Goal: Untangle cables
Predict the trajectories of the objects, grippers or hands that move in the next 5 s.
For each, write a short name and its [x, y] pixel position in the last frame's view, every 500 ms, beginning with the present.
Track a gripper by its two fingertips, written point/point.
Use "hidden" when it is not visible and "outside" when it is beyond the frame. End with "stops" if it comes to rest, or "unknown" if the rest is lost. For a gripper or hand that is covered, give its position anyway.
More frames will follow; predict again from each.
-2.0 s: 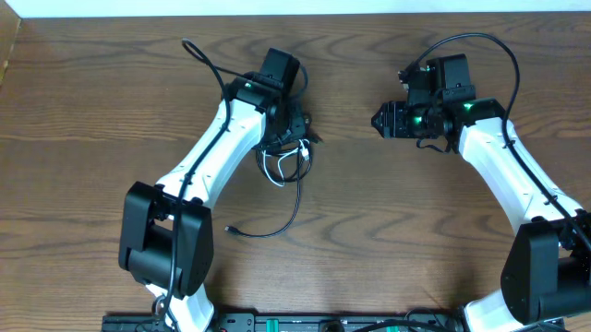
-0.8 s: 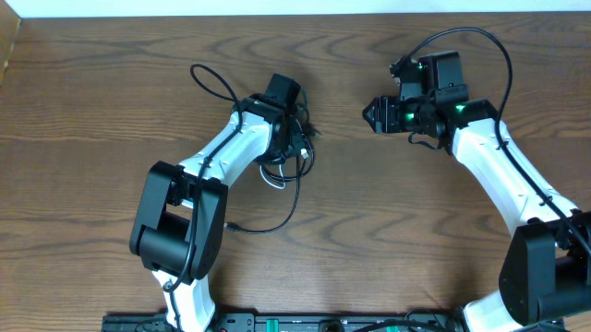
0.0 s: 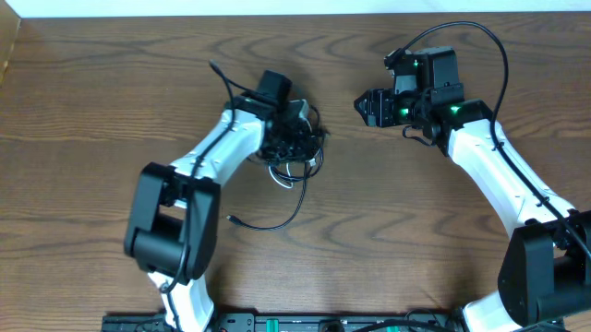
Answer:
white cable: [290, 157] [290, 148] [290, 144] [291, 143] [299, 155] [336, 144] [344, 153] [349, 159] [349, 159] [350, 159] [354, 158]
black cable with small plug: [285, 173] [285, 171] [284, 170] [291, 172] [305, 181] [344, 170] [350, 177] [354, 181] stops
black cable with large plug: [294, 144] [290, 141] [288, 140] [288, 141] [302, 153] [333, 134] [342, 142] [348, 148] stops
robot's left gripper: [304, 155]/[311, 155] [260, 109]/[284, 106] [253, 120]/[279, 118] [246, 124]/[273, 122] [256, 123]/[282, 121] [281, 125]/[304, 124] [316, 138]/[338, 139] [328, 139]/[349, 141] [334, 130]/[354, 133] [335, 131]/[353, 132] [348, 141]/[349, 141]
robot's right gripper: [355, 103]/[381, 101] [333, 112]/[353, 111] [302, 125]/[318, 133] [303, 136]/[307, 138] [312, 141]/[312, 141] [349, 130]/[349, 130] [353, 142]/[353, 142] stops

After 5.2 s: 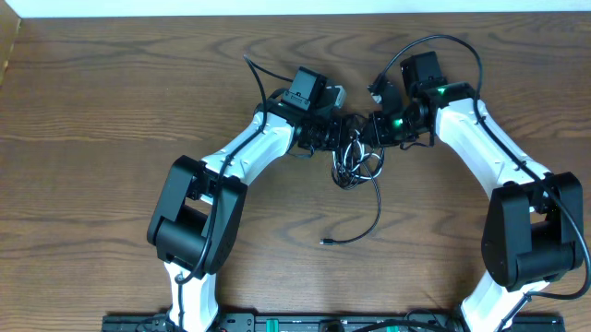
white cable: [356, 158] [356, 146] [340, 121] [322, 89] [288, 141] [289, 177] [292, 183] [292, 183] [294, 181] [299, 176] [306, 150]
black cable with small plug: [356, 180] [351, 173] [338, 151] [335, 127] [308, 181] [300, 201] [300, 202] [300, 202] [301, 200] [304, 196] [308, 176]
black cable with large plug: [354, 149] [354, 143] [344, 125] [342, 111] [311, 149] [301, 167] [301, 169] [301, 169] [303, 167] [308, 163] [313, 151]
robot's left gripper: [346, 141]/[347, 141] [342, 138]/[343, 138] [323, 96]/[324, 97] [275, 53]/[276, 53] [290, 101]/[294, 100] [271, 121]/[295, 115] [242, 165]/[267, 157] [257, 163]/[277, 163] [274, 169]/[290, 169] [289, 168]/[290, 168] [311, 120]/[312, 120]
robot's right gripper: [364, 138]/[364, 138] [386, 138]/[386, 138] [382, 141]/[382, 141] [394, 140]/[394, 140] [387, 134]/[420, 136] [357, 123]/[386, 120] [341, 122]/[368, 116] [341, 122]/[369, 115] [341, 122]/[369, 115] [341, 122]/[369, 115] [336, 120]/[361, 111]

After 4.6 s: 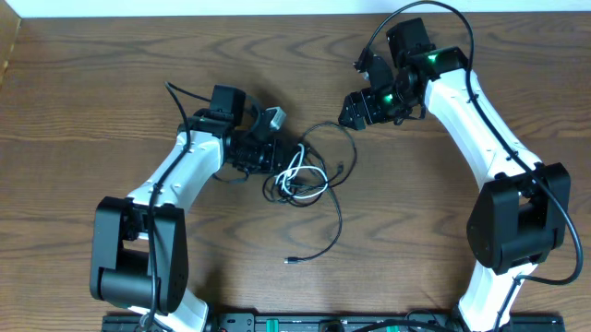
white cable: [300, 175] [307, 144] [314, 113] [311, 113] [338, 108] [383, 103] [355, 117] [326, 130] [309, 138] stops
black cable with small plug: [305, 196] [308, 172] [312, 148] [313, 150] [322, 144] [338, 130] [328, 142] [317, 155] [311, 162] stops
black cable with large plug: [308, 162] [314, 148] [319, 135] [320, 136] [330, 125] [344, 100] [328, 108] [313, 117] [304, 123] stops
robot's left gripper: [294, 164]/[295, 164] [313, 108]/[314, 109] [309, 97]/[310, 96] [309, 97]/[310, 96] [305, 96]/[306, 96] [296, 104]/[297, 103] [257, 136]/[258, 135] [278, 140]/[279, 140] [279, 136]/[280, 136] stops
robot's right gripper: [341, 121]/[369, 115] [335, 113]/[360, 103] [338, 99]/[364, 84] [329, 103]/[352, 89] [402, 94]/[405, 94] [470, 101]/[470, 101] [452, 102]/[456, 103] [382, 94]/[402, 92] [314, 117]/[336, 111] [314, 123]/[333, 120] [312, 127]/[327, 125]

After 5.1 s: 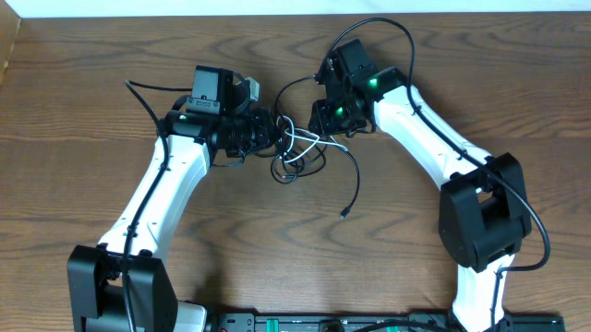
white cable: [309, 139] [311, 137] [310, 135] [309, 134] [309, 134] [310, 136] [311, 139] [324, 140] [377, 137] [342, 154] [335, 156]
black cable with small plug: [311, 162] [312, 162] [311, 162] [310, 161] [310, 161] [310, 161] [311, 162] [315, 164] [331, 160] [311, 164] [309, 165]
black cable with large plug: [304, 123] [304, 123] [304, 122] [304, 122] [304, 122] [304, 122] [304, 122] [309, 123] [329, 126] [334, 138] [327, 138]
robot's left gripper: [278, 135]/[279, 135] [277, 135]/[279, 134] [275, 133]/[277, 133] [274, 132]/[276, 132] [274, 132]/[275, 132] [274, 132]/[275, 132] [274, 132]/[276, 131] [272, 132]/[274, 131] [268, 134]/[270, 133] [263, 138]/[264, 137] [262, 137]/[263, 137]
robot's right gripper: [311, 128]/[323, 126] [330, 127]/[330, 127] [394, 88]/[394, 88] [363, 95]/[381, 93] [302, 131]/[319, 116] [286, 132]/[298, 123] [293, 141]/[300, 139] [330, 142]/[330, 142] [409, 124]/[409, 124] [460, 41]/[460, 41] [455, 41]/[460, 42]

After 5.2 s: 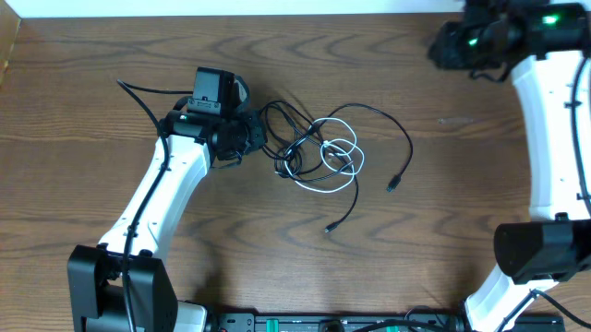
white cable: [332, 157] [332, 157] [332, 157] [332, 157] [335, 156] [357, 145] [361, 151] [352, 160] stops
black cable with large plug: [323, 137] [323, 137] [323, 137] [323, 137] [323, 137] [323, 136] [321, 130] stops
robot's right gripper: [425, 57]/[439, 57] [351, 124]/[372, 118] [319, 159]/[336, 151] [327, 171]/[336, 166] [359, 160]/[359, 160] [431, 142]/[431, 142] [487, 105]/[487, 105] [397, 101]/[424, 98] [321, 144]/[340, 127] [297, 181]/[312, 163] [302, 187]/[317, 170]

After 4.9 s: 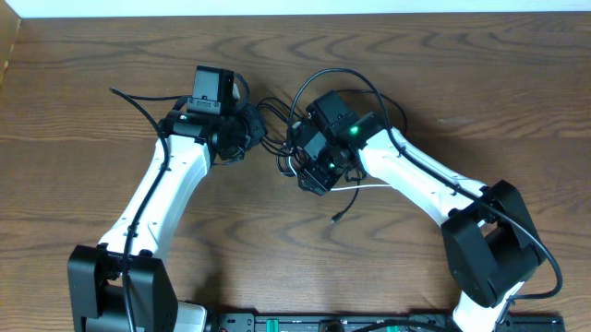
white cable: [351, 160] [351, 161] [350, 160] [350, 154] [353, 148] [356, 141] [349, 144] [346, 147] [369, 160] [360, 171] [360, 171]
black cable with small plug: [313, 158] [312, 157] [312, 156] [312, 151] [311, 145] [310, 138] [314, 146] [313, 150] [312, 157] [328, 177] [328, 177]
black cable with large plug: [319, 125] [319, 125] [319, 125] [317, 123] [314, 120] [312, 118] [311, 122] [311, 123] [308, 130] [321, 154] [321, 154]
robot's left gripper: [260, 133]/[261, 132] [260, 133]/[261, 132] [260, 130]/[262, 130] [260, 128]/[261, 127] [257, 122]/[257, 121] [258, 123]/[259, 121] [261, 149]/[261, 147] [259, 151]/[259, 149] [239, 162]/[251, 128] [260, 121]/[289, 105] [258, 118]/[293, 115]
robot's right gripper: [302, 186]/[316, 169] [301, 191]/[315, 175] [304, 184]/[312, 174] [315, 168]/[315, 168] [325, 123]/[325, 123] [310, 139]/[336, 125] [311, 164]/[328, 148] [315, 169]/[315, 168] [306, 136]/[306, 136] [344, 87]/[344, 87] [394, 71]/[408, 68]

